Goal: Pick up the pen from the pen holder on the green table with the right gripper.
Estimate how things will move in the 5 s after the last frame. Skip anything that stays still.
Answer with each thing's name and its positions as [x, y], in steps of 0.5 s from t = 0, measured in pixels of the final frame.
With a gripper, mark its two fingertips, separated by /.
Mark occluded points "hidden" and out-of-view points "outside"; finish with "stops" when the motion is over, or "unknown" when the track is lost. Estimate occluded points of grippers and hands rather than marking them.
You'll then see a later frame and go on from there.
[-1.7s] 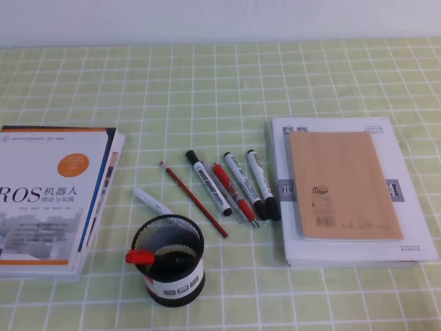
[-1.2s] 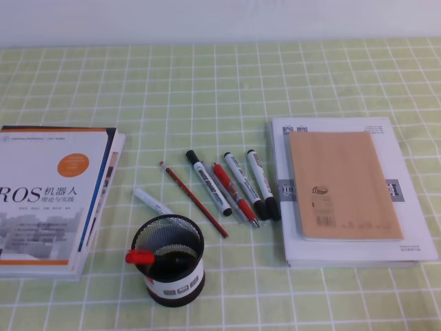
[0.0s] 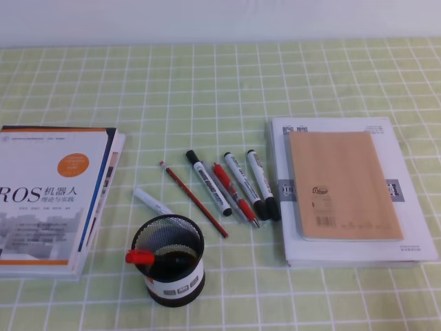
black robot gripper: outside outside outside outside [179, 329]/[183, 277] [155, 318]/[163, 264] [135, 303]/[155, 259] [122, 299]/[153, 258] [113, 287]/[146, 249] [110, 267]/[140, 233] [112, 261]/[139, 232]

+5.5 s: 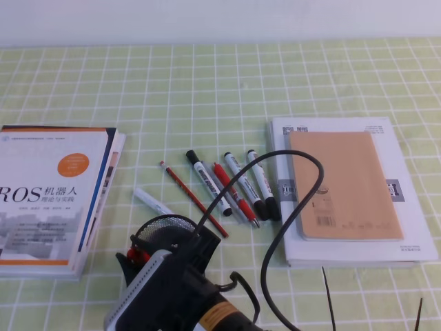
black marker pen with red cap: [163, 261] [198, 239] [232, 217] [257, 214] [219, 203] [194, 200] [191, 202] [184, 206] [180, 211] stops
black robot gripper: [117, 254]/[132, 237] [159, 223]/[165, 199] [201, 193]/[199, 161] [216, 170]/[219, 154] [177, 163]/[185, 148] [151, 164]/[162, 149] [147, 168]/[160, 152] [146, 170]/[158, 150] [154, 162]/[166, 142] [185, 162]/[195, 140] [269, 207]/[266, 175]

